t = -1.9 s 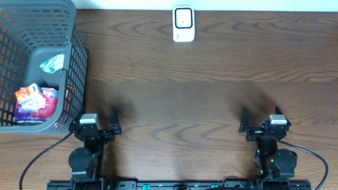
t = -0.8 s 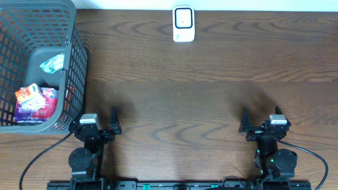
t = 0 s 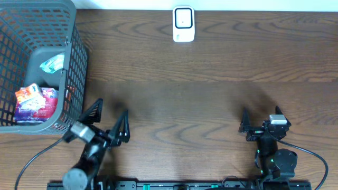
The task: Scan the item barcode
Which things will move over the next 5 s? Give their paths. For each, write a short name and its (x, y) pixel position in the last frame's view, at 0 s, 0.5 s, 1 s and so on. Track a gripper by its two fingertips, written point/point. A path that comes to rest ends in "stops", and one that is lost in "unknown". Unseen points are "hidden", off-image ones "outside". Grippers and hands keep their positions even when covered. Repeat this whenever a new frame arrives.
small orange pack: (29, 94) (29, 94) hidden hidden hidden (29, 94) (29, 94) hidden hidden hidden (33, 80)
robot's left gripper: (101, 99)/(125, 112) (61, 83)/(100, 97) outside outside outside outside/(6, 36) outside/(24, 65) (21, 92)/(41, 82) (31, 93)/(39, 90) (33, 86)/(34, 85) outside/(4, 26)

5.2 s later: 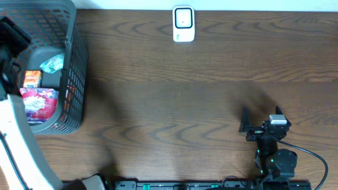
teal wrapped packet: (54, 63) (54, 63) (55, 64) (55, 64) (54, 62) (95, 51) (135, 39) (165, 51) (186, 77) (203, 98) (203, 98)
robot's left gripper: outside/(16, 24) (32, 53)/(57, 40) (42, 53)/(66, 46) (55, 63)/(69, 61) (52, 54)/(54, 54) (24, 18)/(27, 16) (128, 26)/(131, 25) (183, 60)/(186, 60) (192, 76)/(207, 76) (126, 11)/(143, 6) (6, 59)/(22, 38)

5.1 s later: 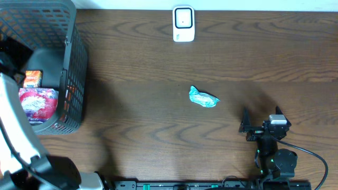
purple and pink pouch: (36, 106) (36, 107) (36, 107) (36, 65) (35, 22) (149, 45) (187, 82) stops
robot's left gripper: (6, 72)/(22, 51) (31, 101)/(44, 84) (44, 102)/(45, 101) (20, 58)/(22, 56) (49, 5)/(51, 3) (177, 41)/(181, 41) (181, 71)/(199, 74) (149, 27)/(172, 27) outside/(20, 22) (20, 77)/(42, 66) (28, 95)/(48, 82)

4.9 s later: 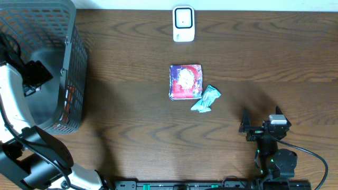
red snack bar: (69, 101) (69, 101) (68, 102) (63, 100) (49, 91) hidden (94, 9) (163, 44) (204, 60) (216, 73) (216, 74)
robot's left gripper: (26, 91)/(47, 78) (33, 102)/(54, 92) (44, 115)/(67, 108) (56, 122)/(72, 117) (60, 112)/(61, 111) (8, 39)/(9, 38) outside (173, 54)/(174, 54) (209, 72)/(210, 72) (212, 79)/(220, 81) (211, 53)/(223, 56)

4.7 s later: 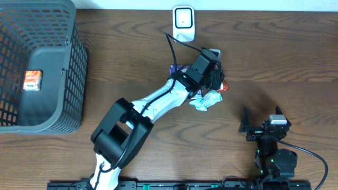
teal wrapped packet: (206, 100) (206, 100) (206, 100) (206, 100) (206, 100) (206, 100) (206, 100) (206, 100) (206, 100) (209, 102) (214, 104)
purple and pink pouch: (186, 82) (186, 82) (186, 82) (186, 82) (186, 82) (186, 82) (186, 82) (186, 82) (186, 82) (191, 82) (199, 84)
small orange pack: (33, 80) (33, 80) (33, 80) (33, 80) (33, 80) (33, 80) (43, 74) (95, 41) (142, 46) (164, 73) (177, 86)
robot's left gripper: (214, 74)/(224, 77) (171, 15)/(188, 17) (12, 12)/(38, 0) (0, 62)/(27, 56) (22, 80)/(43, 80) (33, 78)/(42, 79) (31, 68)/(32, 68) outside (146, 50)/(147, 50) (158, 79)/(159, 79) (181, 85)/(193, 86)

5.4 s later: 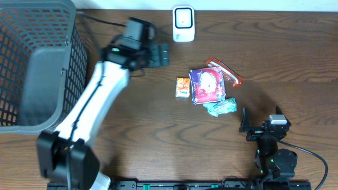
purple and pink pouch: (208, 85) (208, 85) (208, 85) (208, 85) (208, 85) (208, 85) (208, 85) (207, 84) (221, 75) (259, 59) (286, 56)
red snack bar: (224, 72) (224, 72) (224, 72) (224, 72) (224, 72) (224, 72) (224, 72) (225, 68) (226, 67) stops
robot's left gripper: (141, 57)/(166, 55) (117, 76)/(143, 71) stops
robot's right gripper: (245, 109)/(274, 107) (245, 109)/(274, 107) (246, 106)/(275, 104) (230, 123)/(248, 104) (231, 90)/(254, 85) (221, 72)/(240, 74) (218, 84)/(233, 88) (214, 85)/(219, 87) (228, 77)/(228, 77) (267, 59)/(267, 59) (293, 76)/(293, 76)

